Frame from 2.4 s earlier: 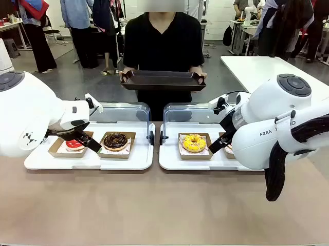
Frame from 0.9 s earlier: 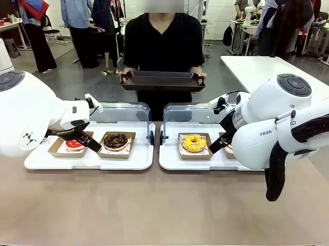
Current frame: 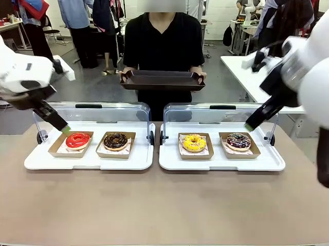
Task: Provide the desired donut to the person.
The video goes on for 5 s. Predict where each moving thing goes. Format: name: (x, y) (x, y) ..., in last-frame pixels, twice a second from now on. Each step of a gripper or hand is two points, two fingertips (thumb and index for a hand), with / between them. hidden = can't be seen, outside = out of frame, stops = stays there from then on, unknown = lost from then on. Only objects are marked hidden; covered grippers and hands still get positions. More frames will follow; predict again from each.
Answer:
hand on the right: (205, 74)/(200, 82) (205, 75)/(200, 82) (205, 75)/(200, 83) (205, 75)/(200, 83) (205, 74)/(200, 83) (205, 74)/(200, 83) (205, 74)/(200, 82) (204, 74)/(200, 82) (204, 74)/(199, 82) (204, 73)/(206, 84) (199, 64)/(207, 65)
robot's left gripper: (77, 135)/(59, 119) (64, 119)/(46, 103) (64, 120)/(46, 104) (65, 124)/(54, 111) (22, 98)/(37, 97) outside/(9, 86) outside outside stops
robot's right gripper: (269, 114)/(248, 131) (279, 99)/(256, 116) (279, 96)/(256, 113) (272, 105)/(255, 119) (281, 90)/(284, 94) (314, 83)/(324, 86) outside outside outside stops

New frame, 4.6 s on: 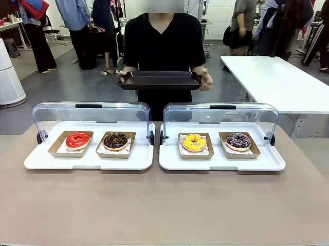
hand on the left: (120, 73)/(123, 81) (121, 74)/(124, 82) (120, 75)/(123, 82) (115, 75)/(119, 83) (113, 76)/(117, 84) (113, 76)/(117, 84) (116, 76)/(119, 84) (120, 76)/(123, 85) (122, 76)/(125, 85) stops
hand on the right: (204, 73)/(207, 85) (199, 68)/(203, 73) (196, 82)/(192, 100) (190, 82)/(188, 100) (189, 81)/(189, 100) (189, 81)/(189, 100) (190, 82)/(189, 100) (192, 82)/(190, 100) (193, 82)/(191, 100) (192, 82)/(190, 100) (190, 82)/(188, 100)
robot's right gripper: outside outside outside outside outside outside (257, 108)/(277, 130) (240, 126)/(252, 148) (238, 128)/(250, 150) (238, 128)/(250, 149) (219, 147)/(231, 169)

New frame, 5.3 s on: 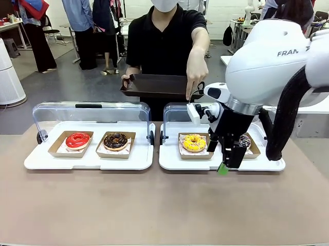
robot's right gripper: (212, 155)/(223, 177) (211, 154)/(220, 175) (211, 153)/(219, 175) (211, 152)/(216, 172) (207, 149)/(211, 167) (207, 149)/(210, 166) (207, 150)/(210, 168) (207, 150)/(210, 167) (207, 149)/(209, 165) (207, 159)/(208, 163) (207, 161)/(207, 161)

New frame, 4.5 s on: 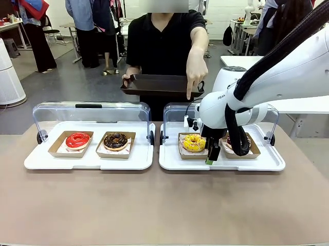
yellow donut in a paper box: (195, 146) (195, 145) (196, 141) (199, 132) (202, 123) (202, 113) (200, 102) (197, 90) stops
hand on the left: (123, 77)/(126, 86) (123, 78)/(126, 86) (123, 78)/(127, 86) (124, 78)/(127, 86) (124, 77)/(127, 86) (122, 76)/(125, 85) (118, 74)/(121, 84) (113, 72)/(117, 83) (108, 76)/(112, 88) (106, 78)/(109, 91) (105, 78)/(108, 92)
hand on the right: (189, 81)/(188, 99) (189, 81)/(188, 99) (191, 81)/(190, 98) (197, 81)/(195, 94) (202, 81)/(200, 91) (205, 80)/(203, 88) (204, 78)/(204, 87) (203, 77)/(204, 86) (204, 79)/(206, 90) (205, 80)/(206, 93) (205, 80)/(207, 93)
robot's right gripper: (207, 159)/(208, 163) (207, 161)/(207, 161) (205, 160)/(205, 161) (208, 160)/(208, 160) (223, 150)/(223, 151) (221, 110)/(221, 111) (212, 99)/(212, 99) stops

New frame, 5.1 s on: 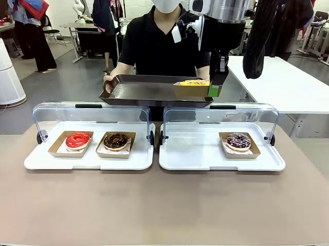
yellow donut in a paper box: (196, 89) (193, 85) (183, 76) (180, 78) (180, 86) (182, 90) (182, 91) (182, 91) (181, 91) (181, 86) (182, 82)
hand on the left: (105, 78)/(108, 92) (104, 78)/(108, 92) (104, 78)/(108, 92) (103, 79)/(107, 93) (103, 79)/(107, 93) (103, 80)/(107, 94) (103, 80)/(107, 94) (102, 81)/(106, 94) (101, 82)/(105, 95) (102, 77)/(106, 90) (110, 75)/(114, 86)
hand on the right: (205, 80)/(207, 93) (207, 80)/(206, 94) (210, 81)/(206, 94) (209, 81)/(205, 95) (209, 81)/(205, 95) (209, 82)/(205, 95) (208, 82)/(205, 94) (208, 83)/(204, 95) (206, 83)/(202, 95) (205, 78)/(202, 90) (205, 76)/(201, 86)
robot's right gripper: (212, 96)/(212, 97) (208, 92)/(208, 93) (195, 82)/(195, 82) (192, 84)/(192, 84) (192, 92)/(192, 93) (195, 96)/(196, 100) (194, 94)/(196, 100) (193, 91)/(196, 100) (197, 85)/(200, 95) (250, 68)/(256, 80) (277, 91)/(283, 105)

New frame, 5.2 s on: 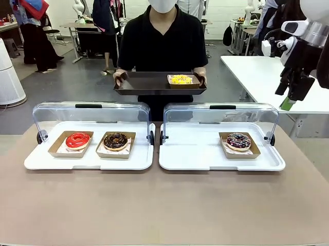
yellow donut in a paper box: (183, 81) (183, 85) (182, 85) (183, 86) (183, 86) (182, 86) (181, 86) (181, 85) (180, 85) (178, 84) (175, 81)
hand on the right: (205, 76)/(201, 85) (203, 77)/(199, 87) (202, 78)/(199, 88) (202, 78)/(200, 89) (203, 78)/(200, 89) (202, 78)/(199, 88) (202, 78)/(198, 88) (204, 76)/(203, 85) (217, 73)/(224, 78) (238, 78)/(243, 86) (240, 81)/(245, 98)
robot's right gripper: (279, 96)/(284, 110) (278, 94)/(284, 108) (278, 94)/(284, 108) (280, 91)/(284, 104) (314, 69)/(325, 73) outside outside outside stops

